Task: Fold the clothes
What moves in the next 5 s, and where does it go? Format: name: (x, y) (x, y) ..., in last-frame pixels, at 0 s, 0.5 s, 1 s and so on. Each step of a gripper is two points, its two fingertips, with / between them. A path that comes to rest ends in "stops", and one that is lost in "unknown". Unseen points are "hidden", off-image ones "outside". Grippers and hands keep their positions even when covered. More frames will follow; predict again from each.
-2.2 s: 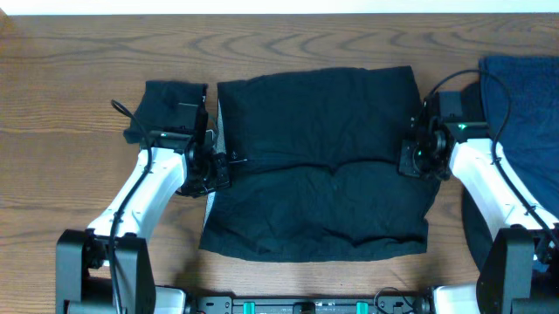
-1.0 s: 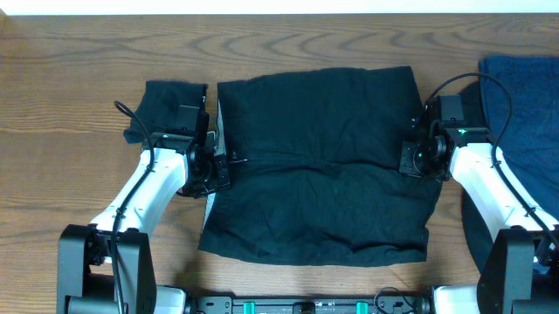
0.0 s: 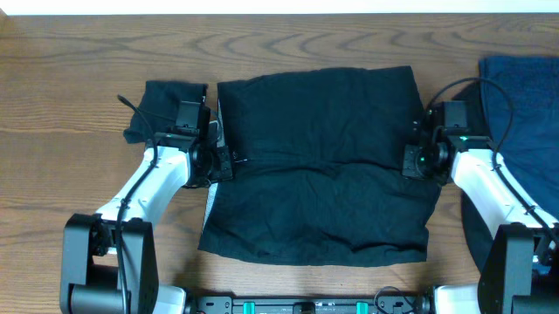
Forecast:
robot's left gripper: (218, 173)/(234, 170) (219, 170)/(235, 168) (218, 175)/(234, 174) (221, 180)/(238, 178) (229, 187)/(232, 187) (229, 189)/(230, 189) (222, 189)/(223, 189) (203, 193)/(214, 191) (203, 171)/(220, 167) (217, 167)/(218, 167) (232, 166)/(233, 166)
robot's right gripper: (404, 167)/(417, 169) (427, 177)/(442, 182) (427, 176)/(442, 182) (427, 176)/(442, 181) (426, 175)/(442, 181) (426, 176)/(442, 181) (426, 176)/(442, 181) (425, 173)/(442, 180) (414, 170)/(431, 176) (419, 161)/(431, 165) (404, 154)/(409, 155)

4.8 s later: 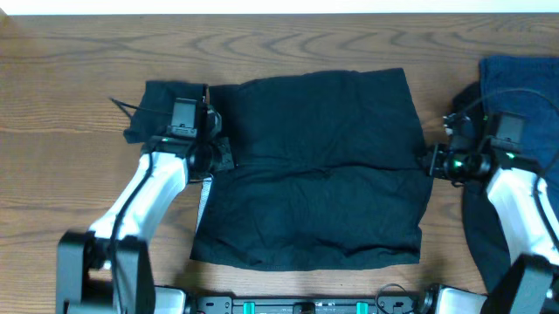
dark shorts: (313, 172) (313, 168) (315, 163) (320, 157) (321, 154) stops
robot's left gripper: (230, 159)/(230, 159) (232, 167)/(232, 167) (232, 141)/(233, 141) (229, 135)/(230, 135) (218, 153)/(219, 153) (238, 184)/(239, 184) (237, 192)/(237, 192) stops
robot's right gripper: (418, 157)/(423, 159) (398, 167)/(404, 168) (408, 142)/(413, 143) (402, 134)/(421, 138) (435, 158)/(462, 171) (430, 170)/(452, 187) (432, 178)/(436, 182) (435, 165)/(438, 167) (444, 159)/(449, 163) (438, 168)/(450, 177) (424, 191)/(438, 203)

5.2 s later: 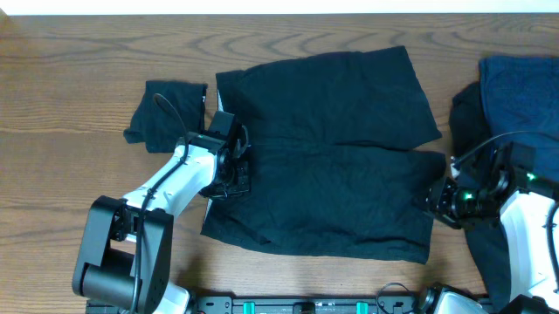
robot's left gripper: (234, 192)/(240, 191) (242, 185)/(242, 185) (234, 190)/(235, 190) (218, 194)/(219, 194) (223, 194)/(225, 194) (237, 188)/(238, 188) stops
robot's right gripper: (414, 201)/(426, 209) (407, 228)/(407, 228) (414, 237)/(415, 239) (419, 226)/(426, 232) (404, 238)/(435, 263) (412, 207)/(446, 236) (421, 229)/(449, 253) (403, 227)/(424, 246) (415, 235)/(415, 235) (430, 230)/(430, 230) (431, 227)/(439, 232)

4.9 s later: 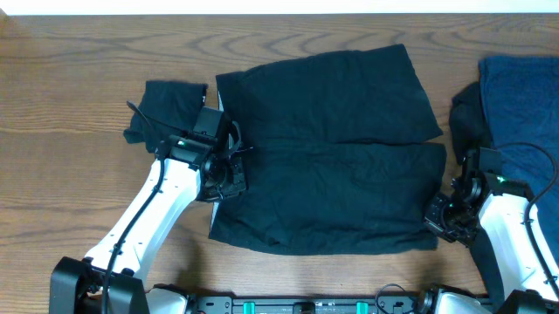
robot's left gripper: (235, 189)/(239, 188) (234, 191)/(239, 190) (234, 191)/(239, 190) (234, 192)/(238, 191) (222, 216)/(230, 213) (208, 237)/(236, 227) (210, 243)/(235, 231) (214, 241)/(232, 231) (223, 241)/(225, 240) (227, 246)/(228, 245) (222, 245)/(223, 245)
robot's right gripper: (431, 228)/(434, 230) (408, 223)/(443, 251) (399, 233)/(431, 264) (408, 237)/(423, 253) (415, 245)/(415, 245) (415, 245)/(415, 245) (415, 244)/(415, 244) (415, 244)/(415, 244) (415, 244)/(415, 244) (422, 230)/(422, 230) (437, 215)/(437, 215)

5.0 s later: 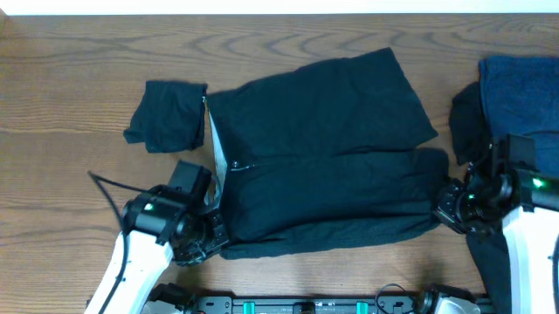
dark shorts: (325, 156) (319, 146) (323, 130) (316, 128) (316, 127) (316, 126) (316, 126) (318, 134) (322, 154) (323, 159) (323, 160)
robot's left gripper: (222, 245)/(223, 245) (216, 221)/(217, 221) (214, 151)/(215, 151) (205, 128)/(206, 128) (213, 116)/(214, 116) (195, 113)/(223, 103) (209, 139)/(210, 139) (233, 155)/(234, 155) (233, 173)/(233, 173) (231, 174)/(232, 173) (237, 128)/(238, 128)
robot's right gripper: (437, 215)/(437, 215) (451, 182)/(451, 182) (438, 105)/(438, 105) (406, 94)/(406, 94) (387, 85)/(392, 87) (377, 72)/(407, 78) (400, 106)/(400, 106) (397, 134)/(397, 134) (410, 177)/(410, 177) (416, 178)/(416, 178) (415, 124)/(415, 124)

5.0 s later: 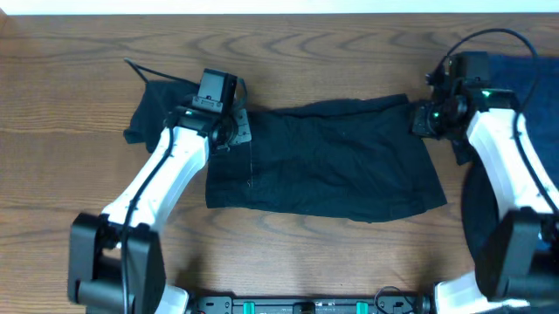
robot's left gripper: (237, 128)/(238, 128) (238, 120)/(239, 120) (230, 125)/(231, 125) (214, 114)/(215, 114) (210, 147)/(211, 147) (202, 152)/(203, 152) (202, 154)/(203, 153) (203, 160)/(203, 160) stops
robot's right gripper: (415, 124)/(415, 124) (400, 110)/(400, 110) (396, 107)/(396, 107) (387, 85)/(387, 85) (322, 133)/(322, 133) (313, 134)/(313, 134) (314, 120)/(314, 120) (315, 120)/(316, 120) (312, 120)/(315, 120) (318, 142)/(318, 142) (316, 158)/(316, 158)

